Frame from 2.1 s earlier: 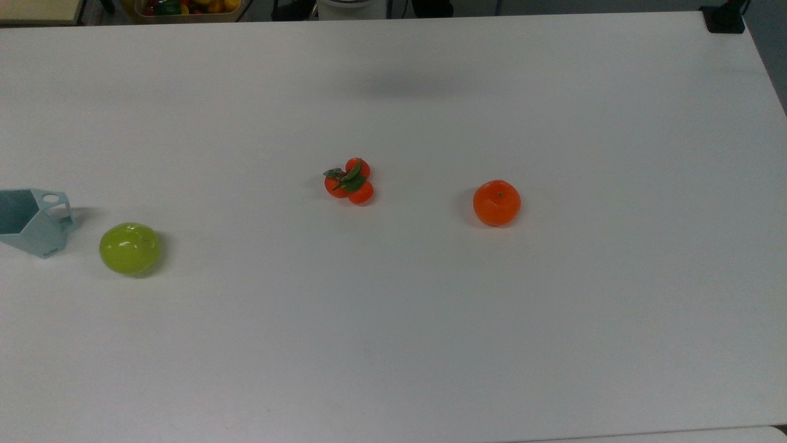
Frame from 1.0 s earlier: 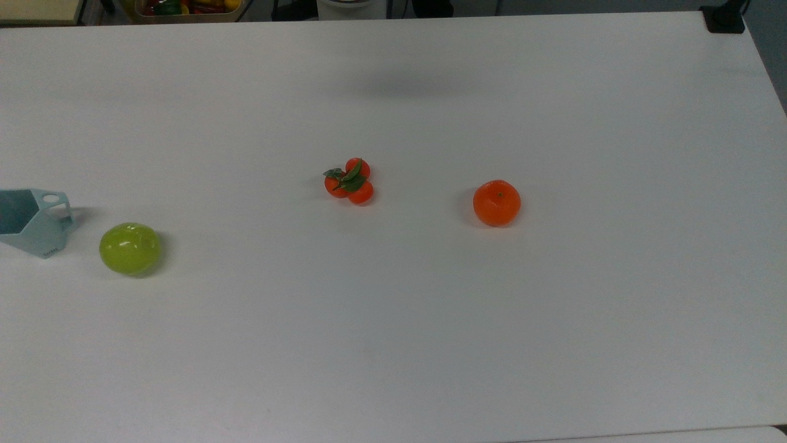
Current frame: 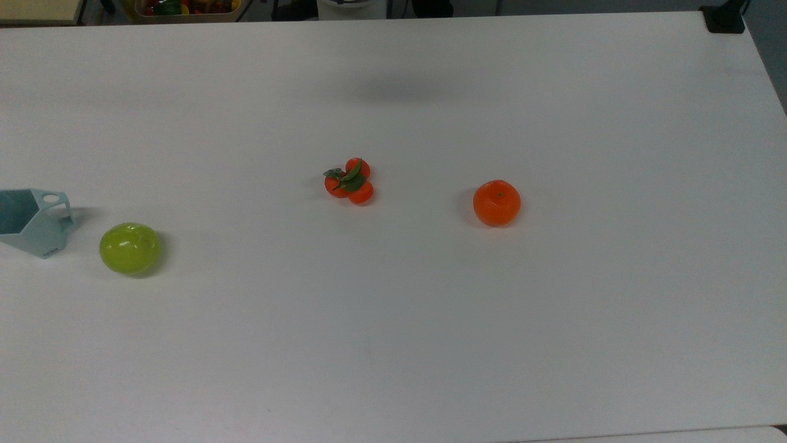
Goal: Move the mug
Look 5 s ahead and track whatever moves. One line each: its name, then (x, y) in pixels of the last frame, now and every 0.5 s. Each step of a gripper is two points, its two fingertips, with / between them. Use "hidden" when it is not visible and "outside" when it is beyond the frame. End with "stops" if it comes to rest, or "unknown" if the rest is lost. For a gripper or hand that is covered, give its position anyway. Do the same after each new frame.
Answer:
gripper: outside/(337, 1) (230, 20)/(299, 26) (169, 62)/(229, 81) (122, 103)/(168, 132) (82, 133)/(113, 165) (67, 152)/(83, 177) (65, 172)/(79, 196) (64, 187)/(78, 212) (59, 197)/(73, 222) (58, 204)/(72, 229) (61, 209)/(73, 231)

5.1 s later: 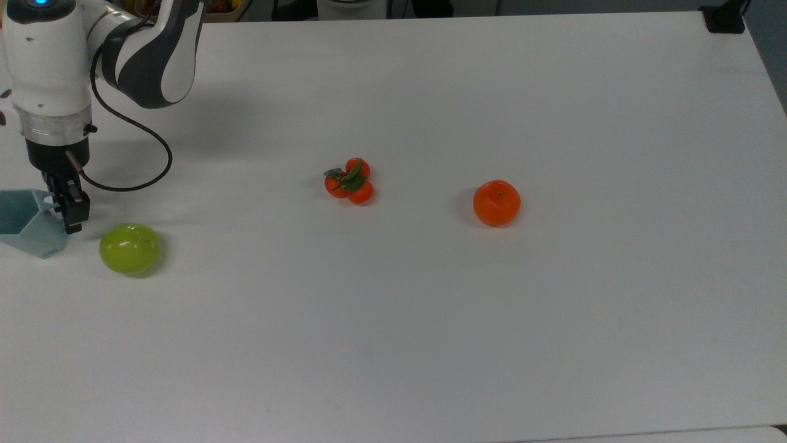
light blue hexagonal mug: (31, 221) (25, 225) (15, 224) (1, 202) (42, 149) (133, 79) (234, 34) (275, 27) (286, 56) (285, 86) (286, 95)
gripper: (62, 210)/(74, 231) (63, 217)/(69, 227) (48, 214)/(54, 224) (27, 188)/(34, 198) (78, 134)/(89, 142) (160, 56)/(176, 61) (240, 9)/(257, 8) (272, 5)/(287, 1) (281, 36)/(295, 32) (281, 67)/(294, 64) (282, 77)/(295, 75)

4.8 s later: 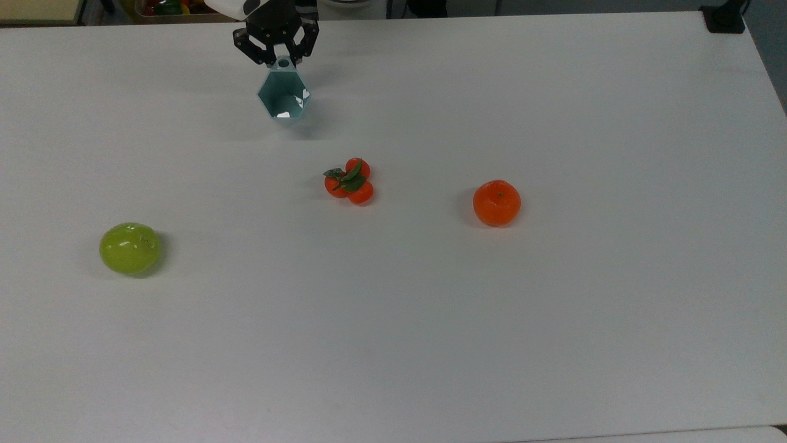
gripper: (280, 76)/(293, 73) (283, 81)/(296, 79) (283, 81)/(296, 78) (283, 80)/(296, 78) (286, 76)/(299, 73) (285, 80)/(309, 74) (272, 76)/(318, 64) (263, 57)/(312, 44) outside outside outside

